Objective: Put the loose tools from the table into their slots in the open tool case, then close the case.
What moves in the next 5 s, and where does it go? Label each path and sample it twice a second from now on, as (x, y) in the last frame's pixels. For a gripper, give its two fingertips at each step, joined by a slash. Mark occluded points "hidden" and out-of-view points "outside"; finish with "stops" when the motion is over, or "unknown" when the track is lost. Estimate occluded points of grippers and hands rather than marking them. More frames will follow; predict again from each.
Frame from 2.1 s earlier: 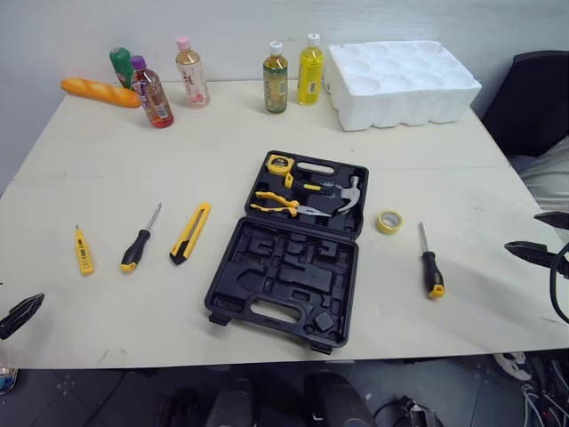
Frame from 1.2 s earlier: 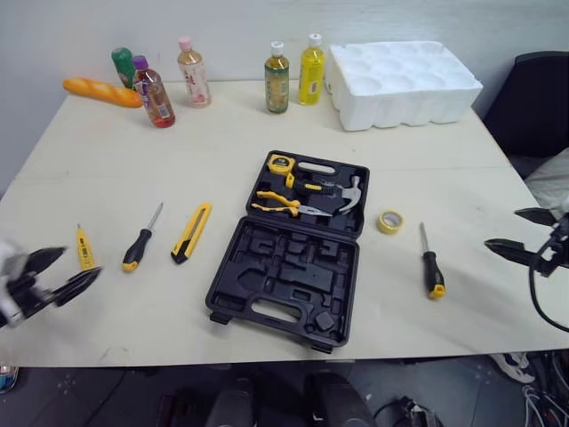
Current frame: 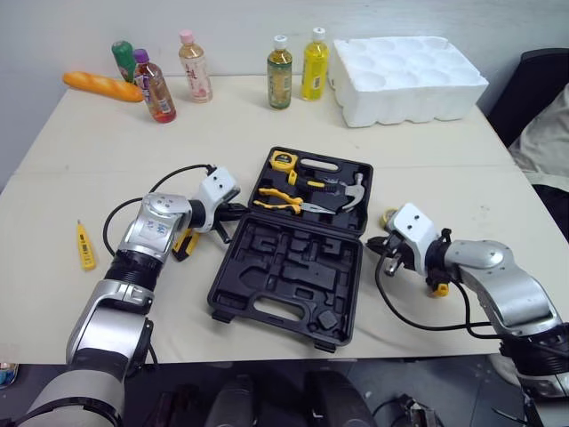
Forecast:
black tool case: (293, 249) (304, 252) (308, 254) (308, 256) (308, 256) (308, 256) (308, 256) (308, 256) (312, 256) (315, 256) (317, 255)
black and yellow screwdriver: hidden hidden hidden (144, 240) (144, 242) (142, 242) (143, 240) (148, 237) (177, 229) (250, 238) (294, 244)
black and yellow screwdriver: (435, 265) (433, 264) (433, 265) (434, 267) (433, 268) (432, 267) (434, 266) (435, 267) (440, 269) (443, 270) (445, 271)
yellow voltage tester pen: (85, 246) (83, 247) (84, 247) (88, 248) (88, 250) (86, 251) hidden hidden hidden hidden (98, 239)
yellow utility knife: (193, 231) (191, 231) (191, 231) (194, 232) (194, 234) (192, 234) (193, 232) (195, 231) (199, 229) (202, 228) (204, 227)
yellow tape roll: (393, 222) hidden hidden (392, 223) (392, 225) (389, 224) hidden hidden hidden hidden (404, 226)
left gripper: (246, 207)/(249, 211) (246, 223)/(247, 229) (206, 244)/(211, 252) (101, 276)/(118, 289) (18, 286)/(45, 297) (96, 267)/(131, 278) (127, 255)/(158, 260) (140, 242)/(154, 247) (172, 231)/(177, 242) (240, 236)/(240, 247) (283, 239)/(281, 249)
right gripper: (369, 240)/(365, 244) (363, 229)/(362, 234) (392, 232)/(388, 243) (476, 246)/(459, 267) (532, 237)/(502, 266) (408, 213)/(395, 258) (307, 206)/(308, 264) (299, 204)/(299, 258) (330, 207)/(325, 259) (366, 226)/(351, 270) (386, 237)/(365, 277)

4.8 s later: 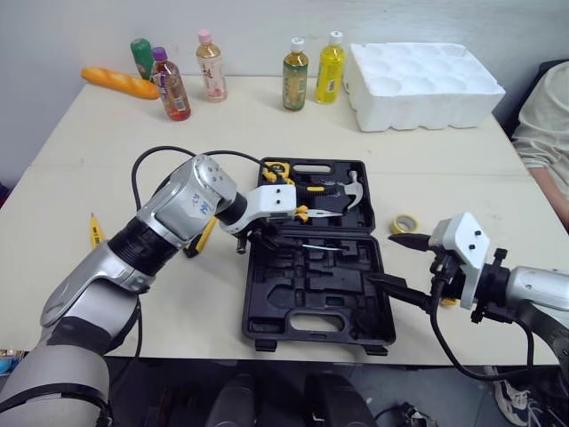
left gripper: (281, 239)/(278, 250) (287, 238)/(285, 247) (293, 238)/(292, 244) (300, 237)/(299, 241) (277, 235)/(281, 250) (254, 233)/(262, 260) (73, 291)/(104, 303) (23, 292)/(61, 298) (162, 259)/(179, 289) (305, 229)/(301, 283) (318, 227)/(309, 280)
right gripper: (388, 238)/(366, 277) (385, 237)/(363, 276) (382, 236)/(360, 276) (379, 236)/(357, 276) (393, 245)/(372, 282) (408, 254)/(386, 289) (513, 271)/(485, 299) (547, 268)/(517, 294) (503, 274)/(467, 287) (455, 281)/(417, 281) (450, 278)/(424, 279)

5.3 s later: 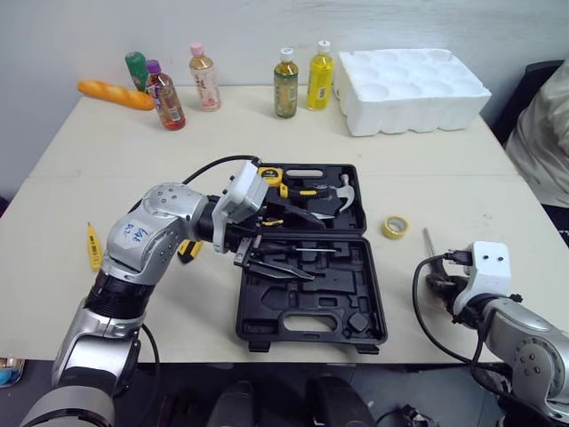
black and yellow screwdriver: (437, 271) (415, 234) (323, 250) (330, 254) (329, 261) stops
left gripper: (326, 226)/(315, 278) (292, 228)/(284, 274) (246, 231)/(248, 274) (252, 234)/(254, 278) (256, 229)/(259, 273) (261, 231)/(263, 275) (271, 233)/(270, 279) (273, 232)/(272, 278) (242, 238)/(253, 276) (166, 251)/(191, 274) (79, 265)/(119, 272)
right gripper: (446, 277)/(428, 278) (424, 238)/(411, 251) (334, 246)/(331, 256) (325, 253)/(324, 262) (322, 250)/(322, 271) (319, 241)/(320, 270) (309, 249)/(308, 258) (315, 256)/(314, 263) (343, 249)/(338, 268) (395, 236)/(383, 261) (452, 223)/(432, 251)

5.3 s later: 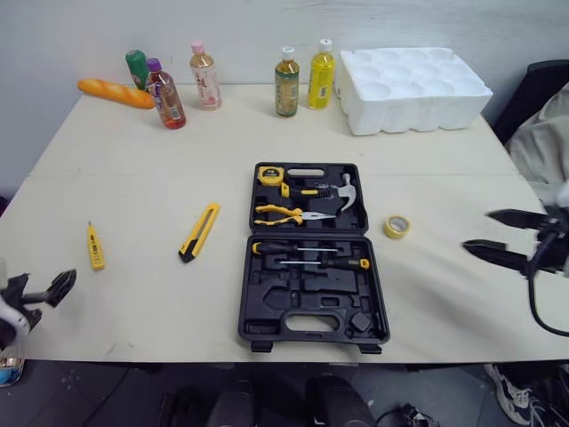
yellow voltage tester pen: (94, 246) (97, 244) (99, 242) (102, 239) (169, 246) (274, 257) (293, 265) (293, 267) stops
left gripper: (28, 274)/(76, 270) (69, 256)/(108, 252) (84, 246)/(114, 247) (96, 246)/(110, 248) (158, 249)/(167, 255) (259, 254)/(259, 267) (280, 259)/(279, 271) (283, 258)/(281, 273) (295, 250)/(287, 275) (295, 270)/(293, 277) (298, 263)/(294, 269)
right gripper: (485, 214)/(461, 245) (334, 217)/(331, 270) (293, 224)/(300, 280) (295, 218)/(301, 275) (317, 223)/(319, 276) (350, 247)/(345, 296) (374, 265)/(357, 310) stops

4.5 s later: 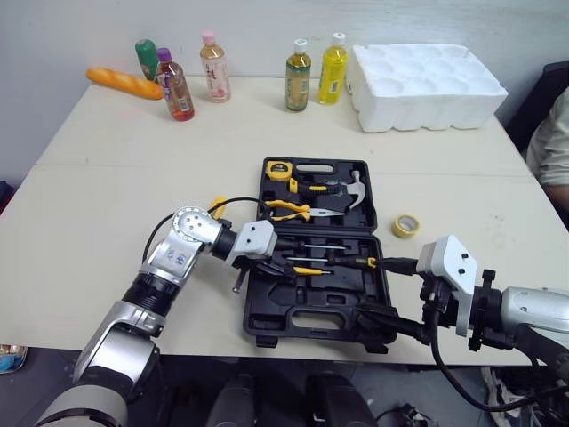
yellow utility knife: (206, 227) (206, 227) (206, 227) hidden (206, 227) (204, 228) (204, 227) (207, 226) (236, 234) (286, 260) (302, 285)
left gripper: (295, 270)/(293, 277) (298, 263)/(294, 269) (298, 263)/(294, 269) (236, 230)/(244, 261) (80, 254)/(114, 269) (103, 247)/(138, 258) (176, 232)/(207, 241) (191, 228)/(219, 235) (224, 232)/(235, 246) (273, 248)/(276, 275) (292, 269)/(294, 298)
right gripper: (374, 262)/(355, 308) (373, 263)/(354, 308) (373, 259)/(356, 305) (432, 252)/(406, 288) (547, 253)/(511, 275) (517, 241)/(484, 268) (382, 222)/(364, 267) (333, 222)/(324, 270) (341, 234)/(333, 279) (366, 266)/(358, 310) (387, 276)/(371, 318)

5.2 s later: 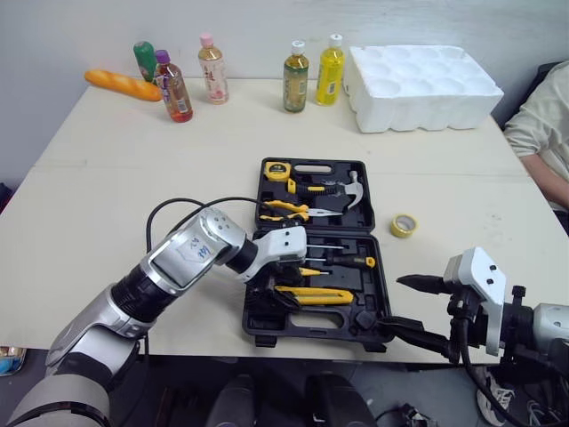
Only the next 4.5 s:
left gripper: (300, 278)/(300, 308) (304, 283)/(304, 302) (309, 289)/(308, 296) (294, 269)/(293, 287) (279, 245)/(279, 277) (284, 228)/(286, 266) (290, 210)/(293, 255) (296, 198)/(299, 247) (304, 197)/(308, 249) (309, 196)/(312, 247)
right gripper: (396, 280)/(376, 321) (392, 281)/(374, 324) (388, 283)/(372, 326) (411, 274)/(393, 314) (434, 259)/(414, 297) (430, 234)/(420, 272) (426, 208)/(425, 247) (414, 200)/(422, 237) (396, 211)/(409, 249) (397, 216)/(403, 238)

